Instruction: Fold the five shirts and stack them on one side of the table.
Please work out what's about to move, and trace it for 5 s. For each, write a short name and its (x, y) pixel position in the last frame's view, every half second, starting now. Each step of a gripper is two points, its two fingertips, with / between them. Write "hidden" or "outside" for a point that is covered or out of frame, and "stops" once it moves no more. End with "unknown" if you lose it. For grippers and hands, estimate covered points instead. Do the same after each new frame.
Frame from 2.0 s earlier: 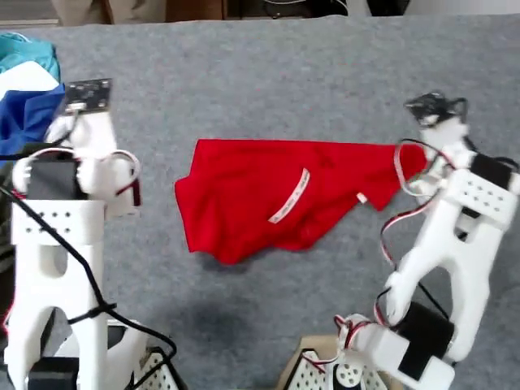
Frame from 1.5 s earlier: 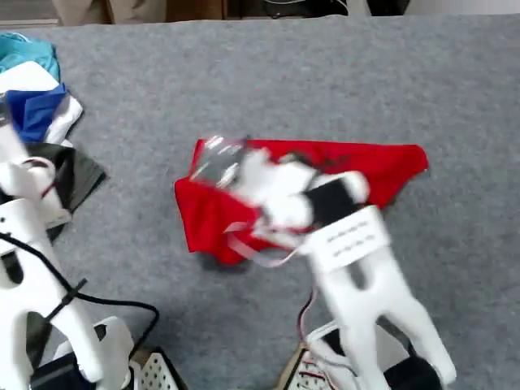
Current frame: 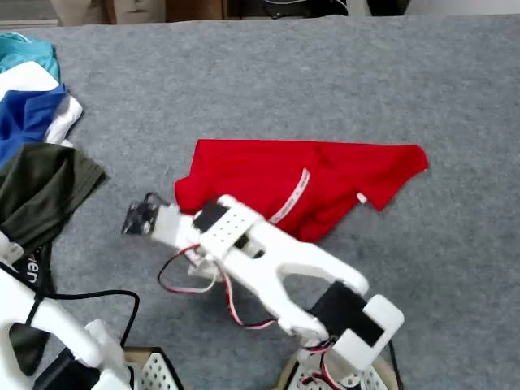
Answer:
red t-shirt: (280, 190) (285, 188) (290, 187) (299, 190) stops
left gripper: (10, 268)/(3, 273) (10, 268)/(3, 273) (10, 268)/(3, 273) (10, 268)/(3, 273) (10, 268)/(3, 273) (10, 268)/(3, 273) (10, 268)/(3, 273) (10, 268)/(3, 273) (10, 268)/(3, 273) (10, 268)/(3, 273) (15, 258)/(7, 263)
right gripper: (200, 251)/(205, 244) (251, 202)/(256, 196) (331, 175)/(339, 169) (370, 200)/(384, 186) (357, 223)/(378, 198) (338, 228)/(363, 199) (342, 221)/(364, 198) (348, 215)/(364, 198) (354, 208)/(365, 199) (358, 187)/(367, 180) (368, 159)/(376, 154)

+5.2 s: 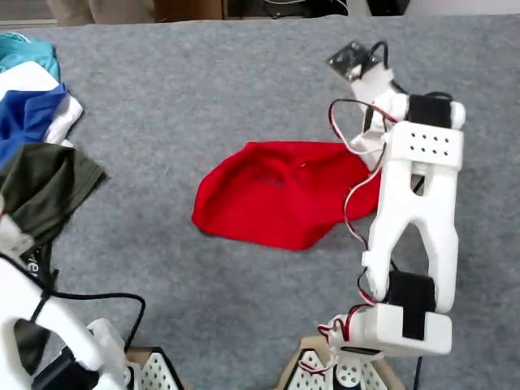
red t-shirt: (301, 190) (304, 186) (306, 183) (307, 182) (307, 181) (306, 173) (303, 155) (300, 137) (311, 173) (317, 231) (296, 227)
left gripper: (18, 252)/(10, 257) (121, 201)/(96, 212) (205, 208)/(159, 225) (220, 219)/(184, 228) (214, 207)/(196, 211) (204, 186)/(195, 187) (193, 143)/(184, 143) (182, 100)/(173, 98) (155, 148)/(146, 143) (156, 212)/(148, 207) (173, 205)/(164, 202)
right gripper: (373, 148)/(381, 143) (381, 131)/(389, 127) (389, 123)/(397, 120) (391, 120)/(399, 119) (391, 119)/(399, 118) (403, 106)/(412, 104) (431, 76)/(442, 73) (460, 46)/(471, 42) (503, 60)/(514, 56) (487, 84)/(494, 79) (379, 71)/(388, 68)

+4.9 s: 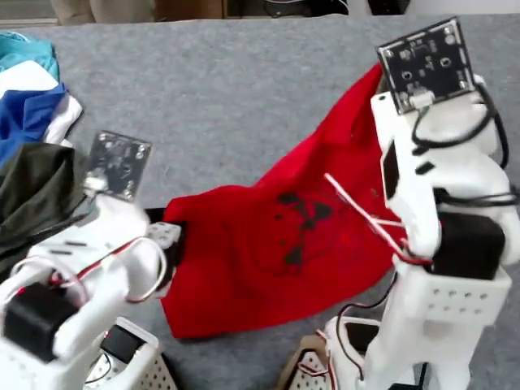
red t-shirt: (302, 229) (273, 217) (264, 202) (258, 181) (241, 166) (221, 154) (211, 149) (213, 152) (213, 153) (217, 154) (223, 155)
left gripper: (176, 214)/(168, 210) (158, 169)/(149, 167) (155, 156)/(147, 154) (150, 111)/(142, 110) (131, 83)/(123, 82) (108, 58)/(101, 58) (103, 63)/(95, 63) (122, 99)/(113, 101) (124, 119)/(110, 122) (125, 142)/(102, 145) (132, 168)/(102, 170)
right gripper: (383, 68)/(393, 65) (360, 84)/(369, 80) (321, 92)/(330, 88) (322, 55)/(331, 51) (322, 45)/(333, 41) (321, 42)/(335, 38) (302, 51)/(319, 43) (251, 97)/(267, 83) (245, 129)/(257, 118) (267, 149)/(275, 142) (295, 147)/(303, 140)

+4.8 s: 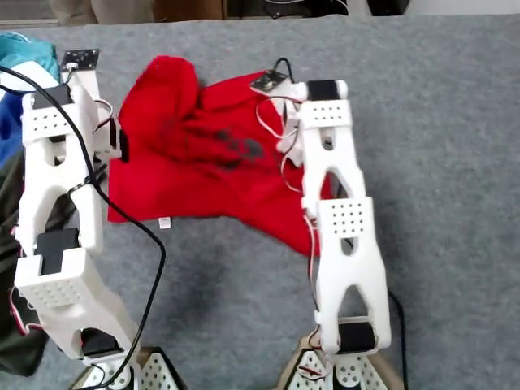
red t-shirt: (221, 154) (225, 157) (230, 159) (232, 161) stops
left gripper: (126, 159)/(96, 163) (141, 182)/(110, 181) (156, 204)/(125, 200) (164, 217)/(135, 211) (163, 216)/(139, 210) (161, 215)/(142, 209) (161, 203)/(145, 198) (160, 188)/(146, 184) (158, 187)/(144, 184) (155, 186)/(143, 184) (157, 167)/(145, 166)
right gripper: (296, 156)/(303, 149) (294, 133)/(302, 127) (293, 110)/(301, 104) (292, 96)/(301, 91) (292, 97)/(300, 92) (292, 97)/(300, 94) (291, 97)/(299, 95) (290, 97)/(298, 96) (288, 102)/(297, 101) (287, 107)/(296, 106) (286, 96)/(295, 96)

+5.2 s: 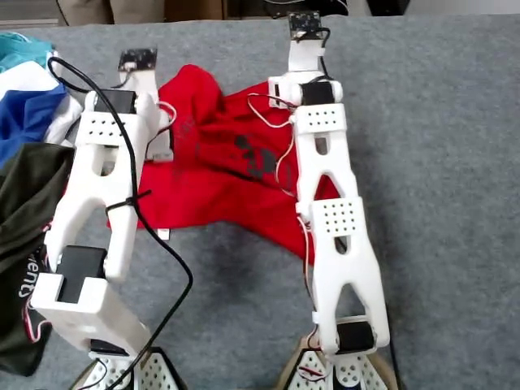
red t-shirt: (233, 163) (233, 163) (233, 166) (236, 169) (238, 172) (233, 170) (230, 167) (234, 170) (239, 175) (238, 182) (237, 183)
left gripper: (159, 154)/(146, 154) (164, 122)/(149, 124) (160, 147)/(149, 148) (161, 168)/(152, 168) (164, 177)/(155, 176) (161, 146)/(146, 147) (151, 114)/(137, 117) (170, 157)/(158, 157) (182, 180)/(162, 179) (194, 182)/(152, 179) (183, 137)/(134, 146)

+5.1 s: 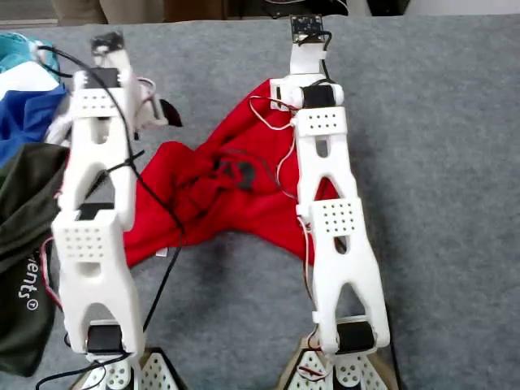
red t-shirt: (236, 183) (236, 183) (236, 183) (231, 173) (242, 140) (258, 101) (274, 122) (257, 152) (249, 150) (248, 159) (248, 173)
left gripper: (180, 126)/(130, 138) (190, 147)/(147, 159) (169, 148)/(155, 152) (158, 114)/(149, 116) (124, 75)/(115, 75) (84, 38)/(75, 35) (30, 28)/(21, 23) (77, 47)/(69, 45) (128, 72)/(119, 74) (141, 95)/(132, 97) (147, 117)/(136, 119)
right gripper: (288, 85)/(296, 85) (288, 85)/(296, 85) (288, 85)/(296, 85) (289, 72)/(297, 72) outside outside outside outside (335, 3)/(344, 1) (341, 29)/(349, 27) (348, 61)/(357, 59)

